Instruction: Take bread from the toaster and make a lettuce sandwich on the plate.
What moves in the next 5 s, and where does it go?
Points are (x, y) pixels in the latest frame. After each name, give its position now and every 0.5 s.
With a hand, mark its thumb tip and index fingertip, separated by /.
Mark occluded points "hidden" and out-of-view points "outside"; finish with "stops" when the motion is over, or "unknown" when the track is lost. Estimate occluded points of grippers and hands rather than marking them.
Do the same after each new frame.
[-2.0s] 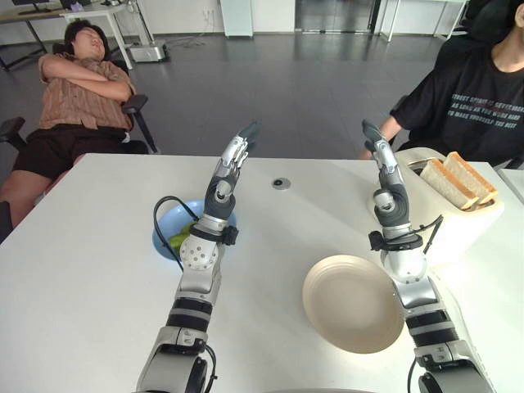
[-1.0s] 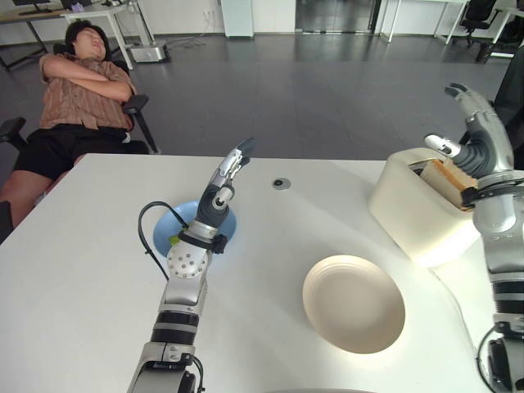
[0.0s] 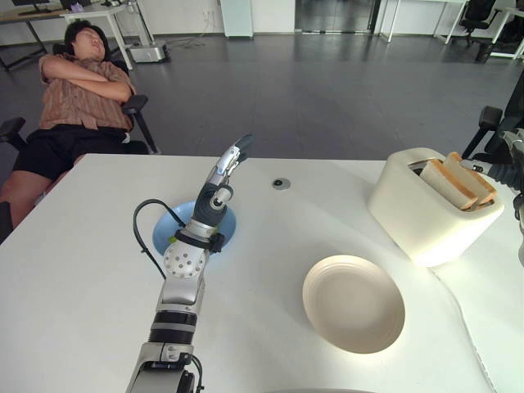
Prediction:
slice of white bread: (467, 185) (467, 185) (451, 187) (442, 98) (384, 220) (367, 276) (368, 296) (356, 302) stops
slice of white bread: (446, 190) (446, 190) (433, 191) stops
green lettuce leaf: (196, 234) (196, 234) (196, 234) (196, 234) (196, 234) (196, 234) (196, 234) (196, 234) (196, 234) (199, 233) (215, 219)
left robot hand: (225, 192)/(251, 135) (226, 192)/(251, 134) (220, 189)/(244, 133) (219, 188)/(242, 131) (219, 188)/(243, 131) (220, 188)/(244, 131) (221, 188)/(245, 131) (224, 191)/(250, 138) (221, 215)/(198, 179) (214, 246)/(195, 221) (213, 219)/(215, 190)
right robot hand: (461, 163)/(503, 133) (459, 178)/(481, 157) (453, 189)/(454, 156) (455, 106)/(470, 69) (394, 214)/(387, 192) (372, 263)/(360, 248) (370, 281)/(355, 264) (350, 243)/(329, 229) (382, 171)/(341, 138) (373, 191)/(329, 151) (368, 193)/(327, 155)

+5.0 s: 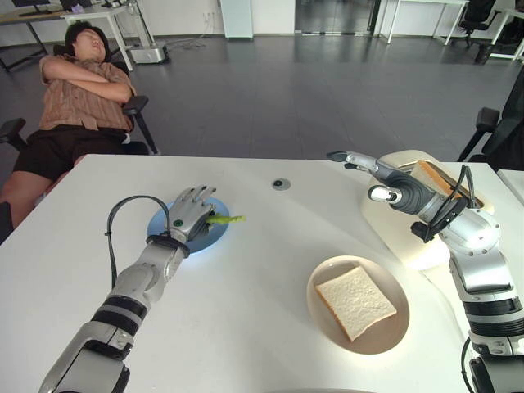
slice of white bread: (436, 191) (436, 191) (436, 191) (436, 191) (436, 191) (436, 191) (436, 191) (441, 188) (415, 206) (388, 223) (367, 243)
green lettuce leaf: (215, 219) (257, 214) (299, 245) (342, 276) (368, 291) (363, 288) stops
left robot hand: (213, 219)/(215, 190) (255, 210)/(264, 174) (295, 241)/(304, 215) (336, 272)/(345, 255) (373, 316)/(386, 264) (359, 283)/(366, 229) (284, 195)/(292, 156) (284, 196)/(288, 161) (280, 195)/(285, 161) (277, 195)/(282, 161) (273, 194)/(280, 161)
right robot hand: (368, 193)/(327, 155) (372, 188)/(335, 150) (381, 175)/(345, 137) (390, 163)/(355, 125) (394, 158)/(359, 120) (396, 157)/(363, 116) (415, 176)/(441, 133) (433, 188)/(445, 163) (410, 200)/(415, 174) (386, 212)/(385, 186) (368, 227)/(361, 201)

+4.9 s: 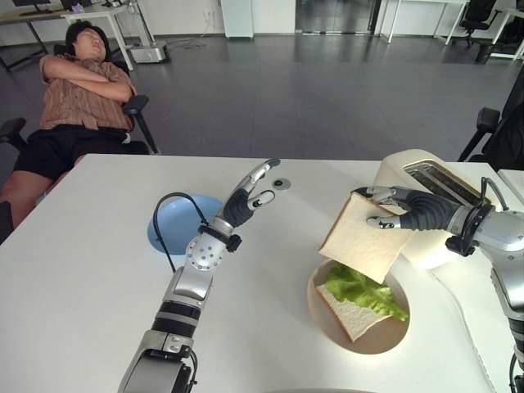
slice of white bread: (356, 302) (356, 302) (355, 301) (357, 306) (357, 307) (359, 309) (363, 309) (351, 299) (338, 290) (325, 281) (308, 222)
slice of white bread: (367, 237) (365, 267) (358, 277) (357, 284) (357, 286) (359, 291) (365, 292) (352, 282) (338, 273) (325, 263) (307, 206)
green lettuce leaf: (363, 288) (363, 290) (363, 290) (366, 292) (367, 293) (370, 296) (377, 300) (363, 290) (349, 280) (336, 270) (317, 212)
beige plate: (358, 305) (358, 305) (357, 305) (358, 308) (359, 309) (359, 309) (364, 310) (351, 300) (338, 290) (325, 280) (309, 223)
left robot hand: (273, 194)/(280, 161) (273, 193)/(279, 161) (273, 192)/(278, 160) (291, 216)/(310, 178) (331, 310)/(377, 274) (332, 341)/(363, 297) (339, 345)/(368, 300) (321, 340)/(342, 308) (303, 335)/(316, 316) (285, 331)/(290, 323) (293, 251)/(296, 244)
right robot hand: (368, 221)/(360, 195) (368, 250)/(366, 228) (361, 261)/(362, 241) (358, 268)/(359, 248) (359, 269)/(358, 251) (356, 270)/(358, 254) (460, 141)/(419, 107) (427, 208)/(396, 181) (394, 275)/(373, 255) (361, 342)/(350, 329) (330, 246)/(327, 240)

